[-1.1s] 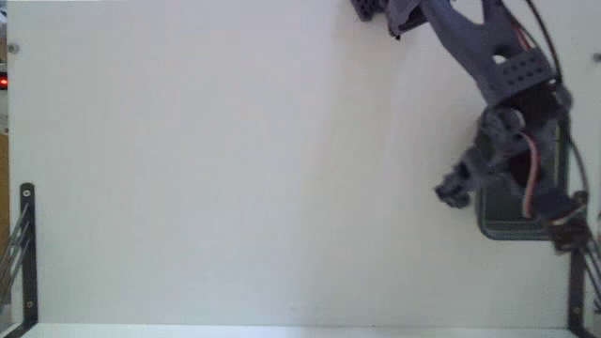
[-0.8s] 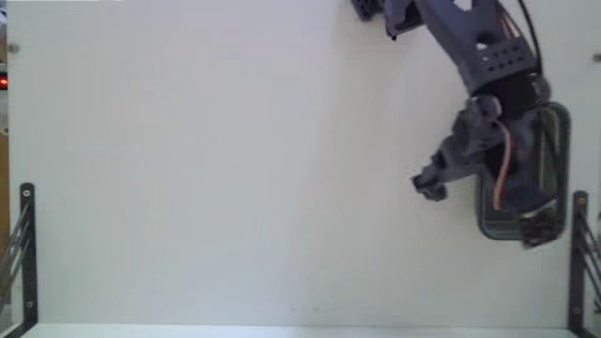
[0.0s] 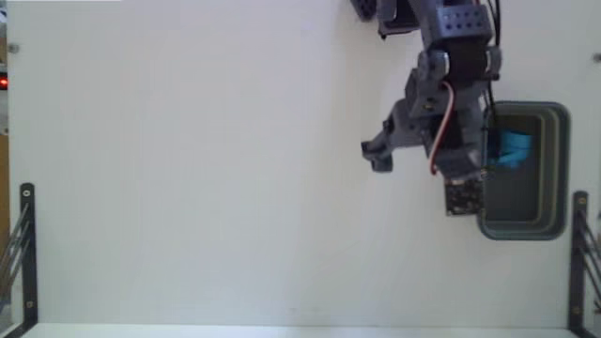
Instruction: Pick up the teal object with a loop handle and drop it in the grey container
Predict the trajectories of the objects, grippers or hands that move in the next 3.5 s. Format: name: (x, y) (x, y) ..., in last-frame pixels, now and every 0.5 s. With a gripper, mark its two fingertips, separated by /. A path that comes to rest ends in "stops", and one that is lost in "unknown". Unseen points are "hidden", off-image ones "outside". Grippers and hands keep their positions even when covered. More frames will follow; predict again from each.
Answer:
gripper: (432, 157)/(418, 77) (412, 145)/(407, 66) stops

